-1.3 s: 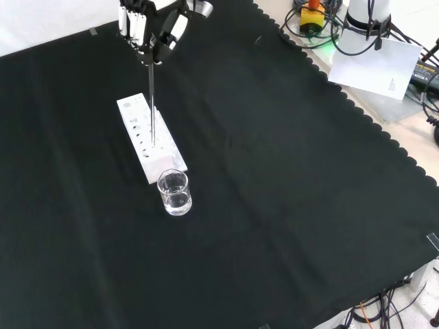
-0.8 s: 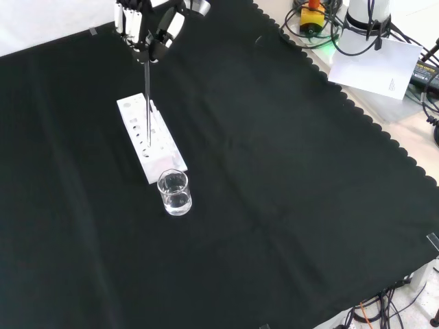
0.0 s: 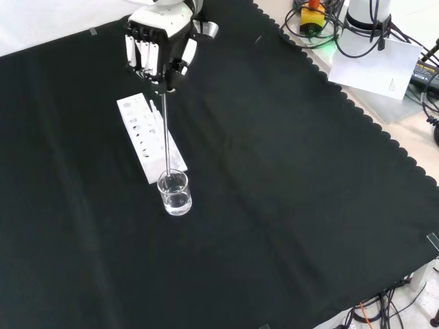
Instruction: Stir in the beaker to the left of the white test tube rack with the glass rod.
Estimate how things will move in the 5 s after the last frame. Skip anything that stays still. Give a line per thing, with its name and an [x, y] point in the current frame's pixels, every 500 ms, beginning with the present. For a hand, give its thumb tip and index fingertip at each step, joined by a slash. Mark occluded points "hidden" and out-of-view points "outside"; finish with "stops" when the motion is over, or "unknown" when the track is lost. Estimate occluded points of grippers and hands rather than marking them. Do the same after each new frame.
glass rod: [165, 126] [170, 140] [173, 156] [173, 165] [165, 161] [168, 158] [177, 160] [176, 164] [166, 164] [161, 161] [167, 156]
five-fingered robot hand: [169, 88]/[159, 90] [174, 104]/[163, 107] [176, 123]/[166, 127] [175, 133]/[165, 138] [167, 129]/[157, 134] [171, 126]/[160, 130] [180, 129]/[170, 133] [179, 133]/[169, 138] [168, 133]/[158, 138] [163, 129]/[153, 134] [170, 124]/[160, 128]

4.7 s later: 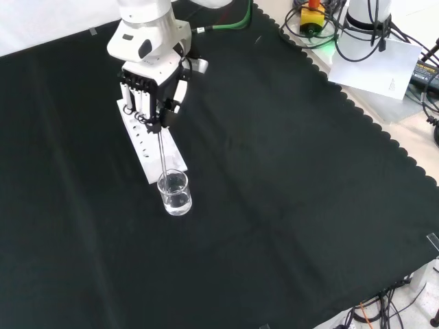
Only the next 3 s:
glass rod: [163, 157] [169, 155] [174, 166] [167, 160] [174, 159] [178, 163] [168, 164]
five-fingered robot hand: [165, 125]/[154, 130] [174, 123]/[163, 127] [178, 134]/[167, 139] [170, 128]/[160, 133] [178, 128]/[168, 132] [182, 131]/[171, 136] [172, 132]/[162, 138]

